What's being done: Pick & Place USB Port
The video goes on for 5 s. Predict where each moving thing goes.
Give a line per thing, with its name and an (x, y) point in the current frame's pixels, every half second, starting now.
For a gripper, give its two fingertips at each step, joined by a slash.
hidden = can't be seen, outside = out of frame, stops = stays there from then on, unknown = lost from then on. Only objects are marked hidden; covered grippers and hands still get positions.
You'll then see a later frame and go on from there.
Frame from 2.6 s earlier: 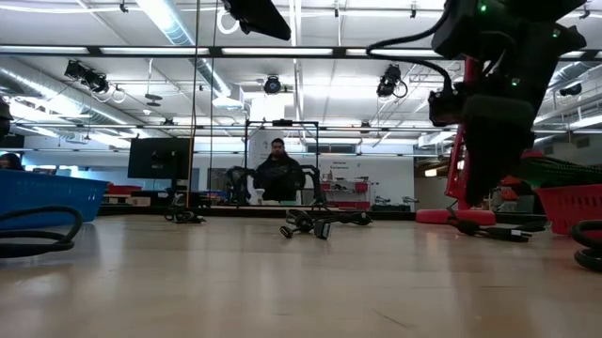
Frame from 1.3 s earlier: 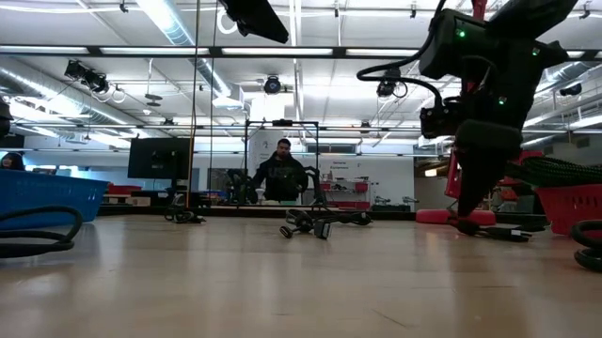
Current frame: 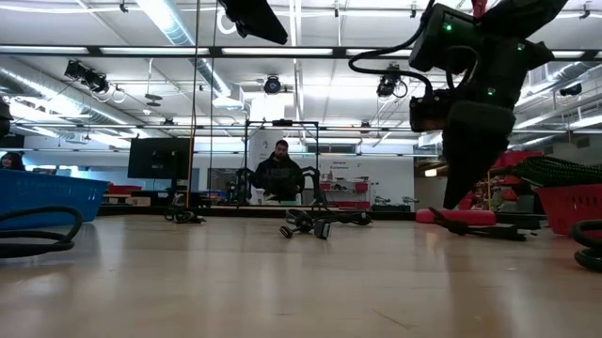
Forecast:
black bundled USB cable: (484, 226) (484, 226) (483, 223) (440, 177) (379, 93) (351, 39) (352, 21) (346, 12) (337, 11) (280, 52) (214, 89)
robot's left gripper: (285, 42)/(285, 37) (285, 41)/(285, 36) (285, 41)/(285, 37) (284, 42)/(284, 37) (300, 25)/(298, 16) (328, 29)/(327, 22) (334, 25)/(334, 18) (342, 3)/outside outside (321, 46)/(321, 45) (227, 81)/(227, 81)
robot's right gripper: (448, 207)/(448, 207) (445, 203)/(445, 206) (444, 232)/(444, 232) (434, 215)/(434, 215) (344, 86)/(344, 86) (328, 25)/(328, 26) outside outside outside outside (366, 38)/(369, 42)

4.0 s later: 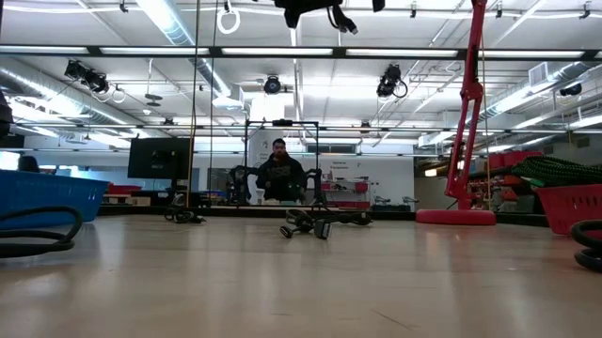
black bundled USB cable: (337, 11) (280, 52) (214, 89) (109, 114) (25, 134) hidden hidden hidden hidden hidden hidden
robot's left gripper: outside (321, 46)/(321, 45) (227, 81)/(227, 81) (117, 82)/(118, 83) (22, 149)/(25, 150) (20, 151)/(26, 152) (31, 147)/(48, 152) (116, 141)/(128, 143) (161, 148)/(158, 152) (165, 177)/(154, 181) (181, 208)/(169, 214)
robot's right gripper: outside outside (366, 38)/(369, 42) (374, 74)/(377, 77) (371, 88)/(373, 92) (371, 89)/(373, 93) (371, 90)/(373, 94) (370, 89)/(373, 93) (369, 86)/(372, 91) (366, 79)/(369, 85) (364, 80)/(368, 86)

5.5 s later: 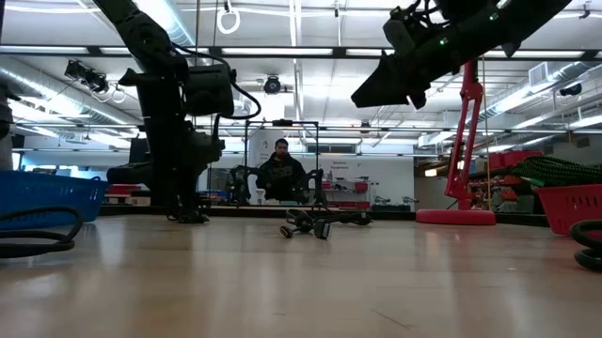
black bundled cable: (185, 216) (186, 215) (185, 169) (135, 105) (73, 112) (47, 134) (42, 142) (27, 171) (24, 178) stops
robot's left gripper: (188, 210)/(176, 216) (182, 222)/(179, 223) (190, 180)/(190, 181) (145, 92)/(146, 92) (88, 101)/(89, 101) (65, 130)/(66, 129) (53, 142)/(54, 142) (48, 144)/(60, 144) (119, 125)/(127, 124) (177, 84)/(181, 82) (187, 74)/(188, 73)
robot's right gripper: (353, 99)/(357, 104) (349, 90)/(352, 96) (348, 89)/(352, 94) (348, 90)/(352, 95) (349, 90)/(352, 95) (350, 93)/(353, 97) (350, 94)/(353, 98) (350, 93)/(353, 97) (350, 98)/(353, 101) (338, 163)/(341, 164) (345, 198)/(351, 197)

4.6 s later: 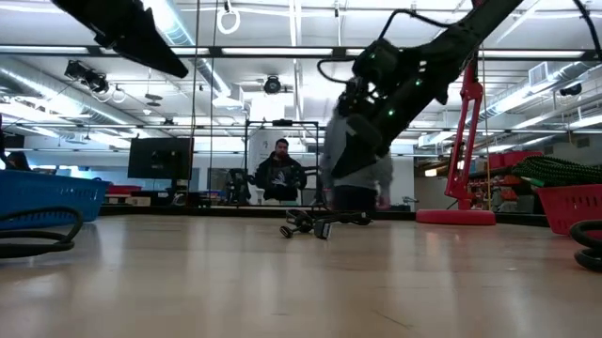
black looped cable: (340, 217) (342, 208) (344, 199) (346, 191) (351, 127) (355, 64) (359, 1) (353, 3) (351, 4) (283, 19) (193, 44)
robot's left gripper: (185, 75)/(187, 74) (187, 74)/(188, 73) (191, 68)/(193, 66) (216, 47)/(222, 42) outside outside outside outside outside outside (199, 33)/(199, 33)
robot's right gripper: (334, 172)/(337, 173) (347, 203)/(353, 201) (356, 230)/(360, 227) (351, 205)/(352, 205) (335, 47)/(335, 48) outside outside outside outside outside (352, 38)/(354, 44)

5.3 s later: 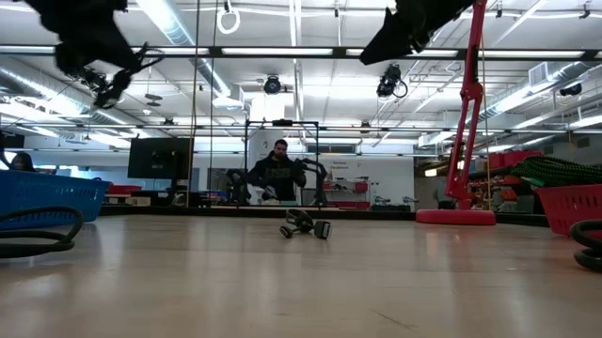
black looped cable: (126, 76) (52, 114) (29, 135) (19, 163) (17, 170) stops
robot's left gripper: (142, 67)/(142, 66) (64, 114)/(64, 114) (36, 132)/(37, 132) (30, 143)/(33, 144) (28, 142)/(41, 143) (129, 101)/(135, 102) (175, 45)/(182, 42) (192, 26)/(193, 14) (191, 24)/(189, 9) stops
robot's right gripper: (361, 60)/(364, 62) (361, 62)/(365, 64) (361, 62)/(365, 64) (360, 60)/(363, 63) (365, 67)/(367, 70) (434, 84)/(428, 97) (520, 69)/(504, 100) (599, 154)/(574, 178) outside outside outside

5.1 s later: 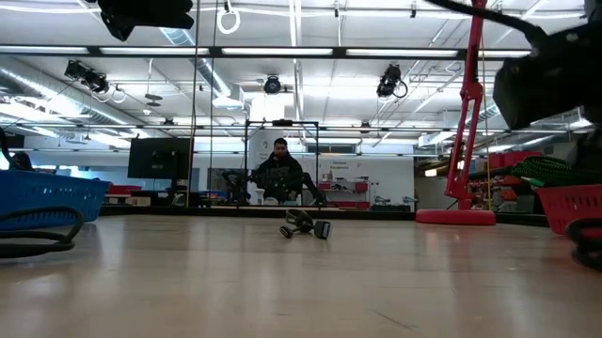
thick black cable with red strap: (592, 243) (511, 167) (431, 90) hidden hidden hidden hidden hidden (103, 47) (61, 94) (45, 113)
robot's left gripper: (193, 24)/(191, 8) (193, 22)/(191, 6) (207, 6)/outside outside outside outside outside outside (114, 37)/(113, 33) (47, 116)/(49, 115) (31, 125)/(33, 125)
robot's right gripper: outside outside (424, 109)/(423, 113) outside outside outside outside outside outside outside outside

